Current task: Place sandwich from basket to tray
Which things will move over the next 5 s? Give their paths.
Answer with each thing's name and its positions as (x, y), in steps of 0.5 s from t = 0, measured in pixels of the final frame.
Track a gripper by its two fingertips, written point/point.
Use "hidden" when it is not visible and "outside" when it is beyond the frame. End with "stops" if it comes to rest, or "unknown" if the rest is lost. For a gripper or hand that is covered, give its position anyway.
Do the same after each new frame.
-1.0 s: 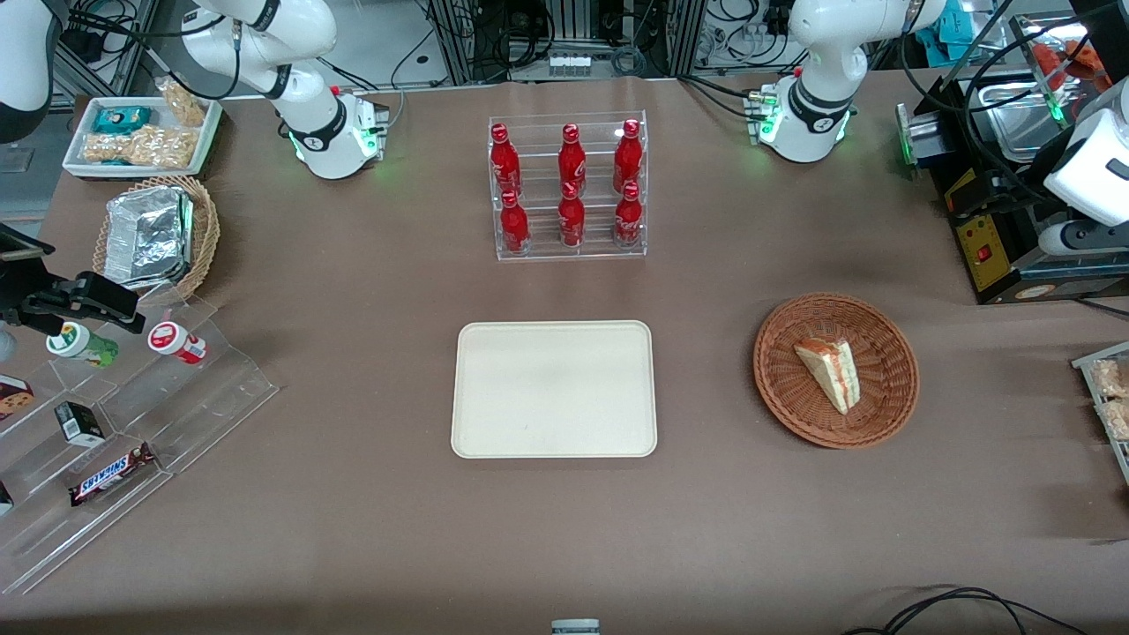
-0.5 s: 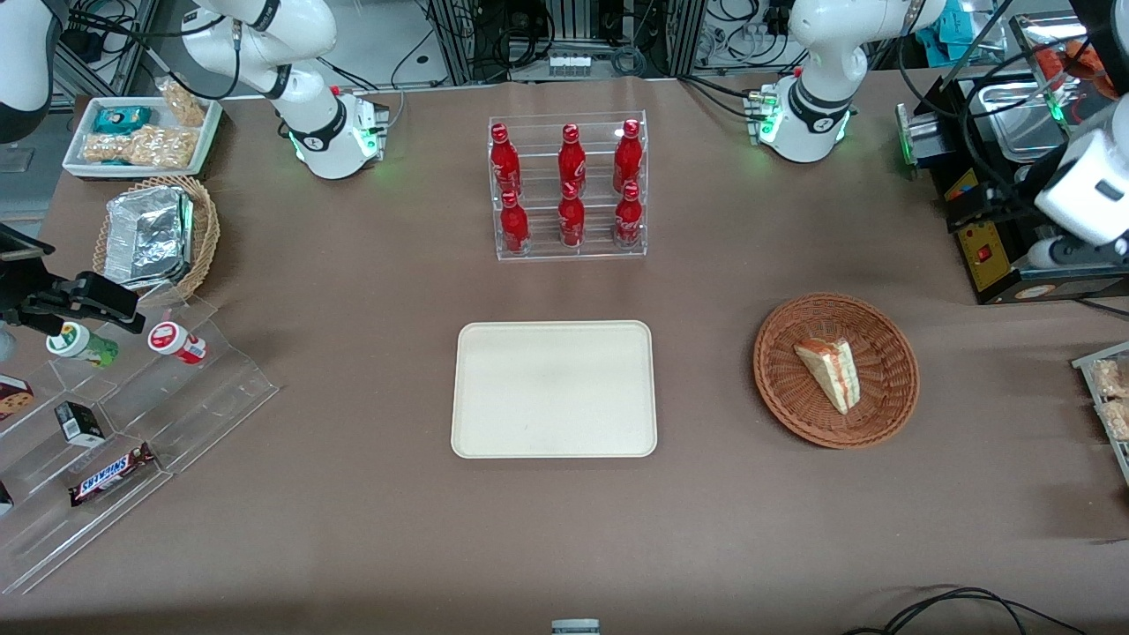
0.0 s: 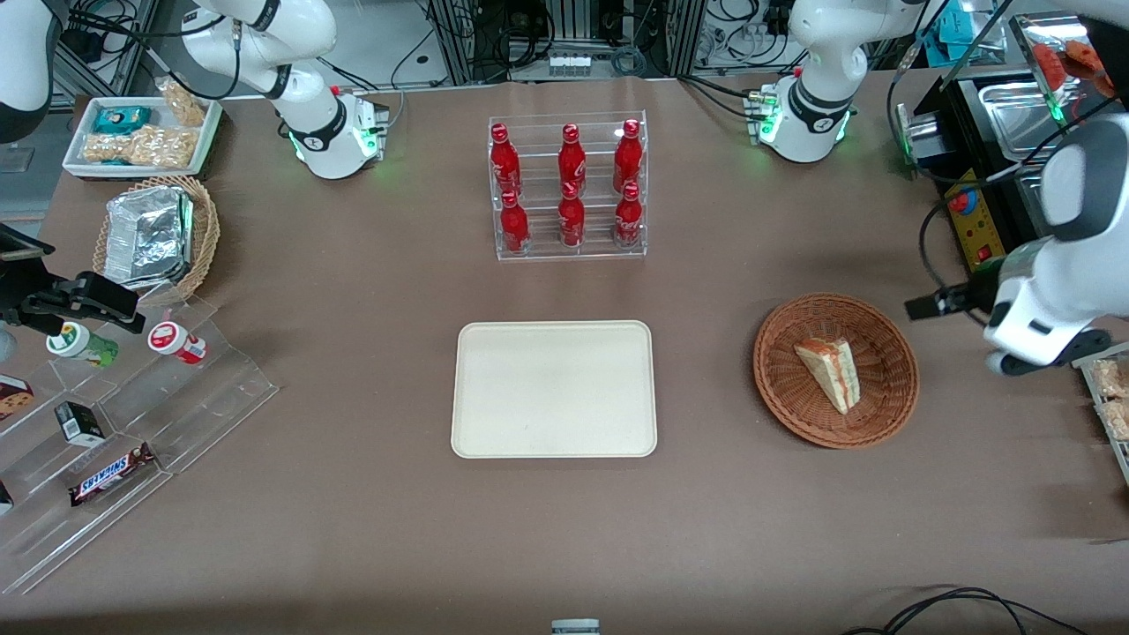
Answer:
triangular sandwich: (831, 372) (831, 372) (831, 372) (831, 372) (831, 372) (831, 372) hidden hidden hidden (563, 376) (561, 382)
gripper: (909, 309)/(967, 291) (866, 360)/(908, 334) (849, 367)/(884, 338) (840, 381)/(873, 352) (833, 383)/(864, 354) (812, 376)/(841, 347) (824, 363)/(833, 353) (779, 325)/(787, 321) (648, 312)/(657, 311) (580, 350)/(590, 349) (555, 363)/(570, 361)

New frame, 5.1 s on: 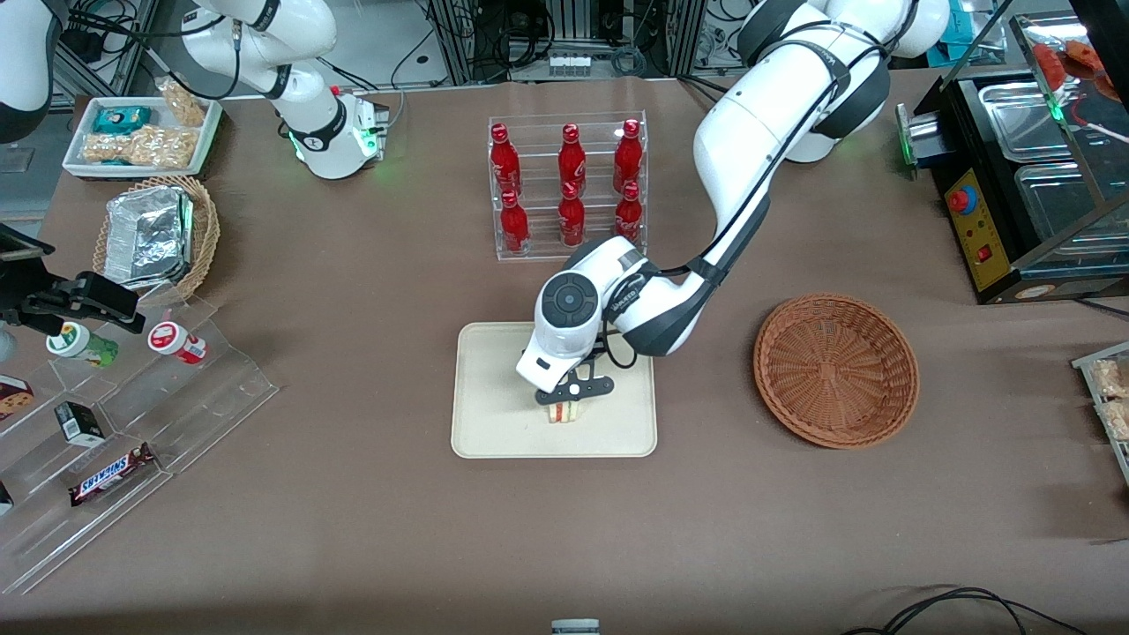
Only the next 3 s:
gripper: (551, 368)/(575, 363) (572, 381)/(624, 366) (732, 293)/(798, 277) (886, 231)/(958, 218) (904, 200)/(979, 188) (927, 197)/(1005, 187) (963, 191)/(1040, 175)

